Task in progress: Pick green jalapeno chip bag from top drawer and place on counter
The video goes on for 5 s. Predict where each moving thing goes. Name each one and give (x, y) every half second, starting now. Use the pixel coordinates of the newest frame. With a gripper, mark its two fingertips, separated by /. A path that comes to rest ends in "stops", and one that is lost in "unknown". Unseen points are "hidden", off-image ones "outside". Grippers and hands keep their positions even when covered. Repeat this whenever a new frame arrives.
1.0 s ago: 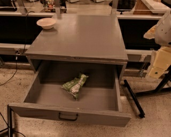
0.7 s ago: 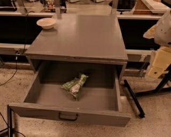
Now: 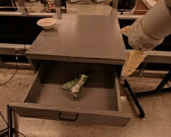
green jalapeno chip bag: (75, 86) (75, 86) (75, 86) (75, 86) (75, 86) (75, 86) (75, 86) (75, 86) (75, 86) (72, 85) (68, 81)
robot gripper: (120, 32)/(123, 75) (109, 34)/(114, 76) (98, 37)/(105, 77) (85, 52)/(95, 88) (80, 56)/(91, 91) (74, 61)/(88, 93) (67, 67)/(85, 95) (70, 73)/(83, 92) (73, 79)/(81, 89) (73, 79)/(76, 84) (69, 74)/(73, 80)

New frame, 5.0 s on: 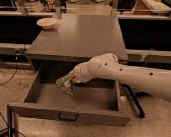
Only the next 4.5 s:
green jalapeno chip bag: (68, 81) (65, 76) (65, 64) (67, 52) (67, 45) (70, 40) (77, 39) (84, 38) (90, 44) (90, 43)
robot gripper: (69, 74)/(73, 80) (67, 68)/(70, 74) (68, 55)/(71, 61) (69, 42)/(73, 48) (69, 34)/(72, 40) (71, 29)/(73, 35) (77, 30)/(79, 34) (83, 30)/(84, 33) (88, 23)/(91, 40) (94, 19)/(99, 48)

